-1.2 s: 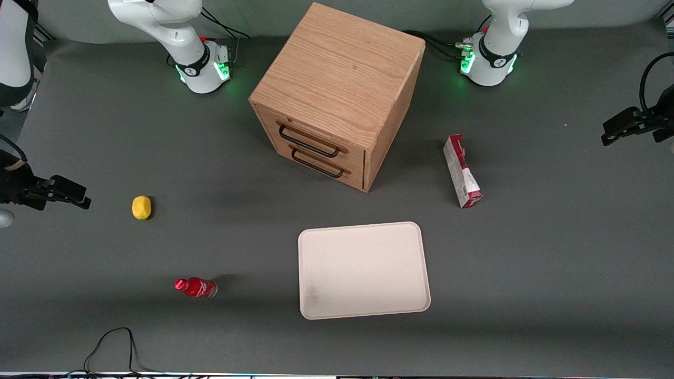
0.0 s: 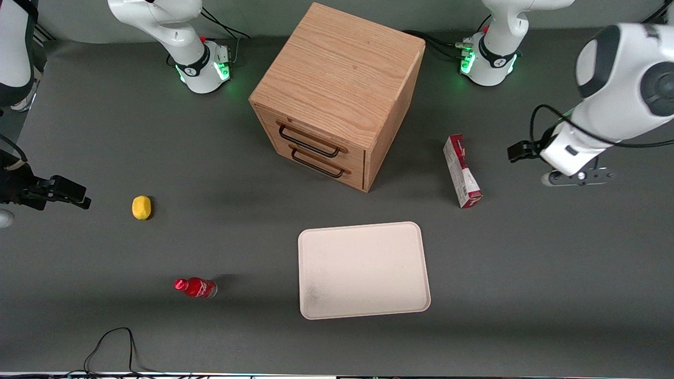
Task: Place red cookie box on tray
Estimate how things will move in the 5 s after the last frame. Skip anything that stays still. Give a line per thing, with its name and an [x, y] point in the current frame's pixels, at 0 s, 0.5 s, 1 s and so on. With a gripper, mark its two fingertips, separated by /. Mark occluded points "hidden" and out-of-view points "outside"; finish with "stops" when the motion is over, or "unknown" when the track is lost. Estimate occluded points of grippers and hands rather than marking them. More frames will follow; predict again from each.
red cookie box: [462, 172] [462, 172] [462, 172] [462, 172] [471, 173] [481, 175] [481, 203] [434, 250] [422, 267] [418, 271] [418, 271]
gripper: [513, 159]/[550, 157] [473, 166]/[505, 163] [457, 167]/[485, 163] [450, 169]/[465, 165] [457, 166]/[461, 165] [473, 167]/[477, 166] [472, 199]/[476, 199] [424, 242]/[428, 242] [416, 264]/[420, 264] [405, 266]/[418, 266] [415, 265]/[447, 264]

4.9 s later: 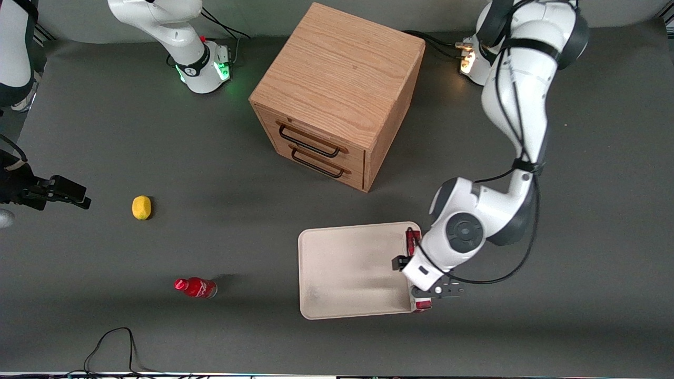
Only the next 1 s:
gripper: [402, 268]/[432, 267] [481, 240]/[518, 239] [554, 177]/[595, 175]

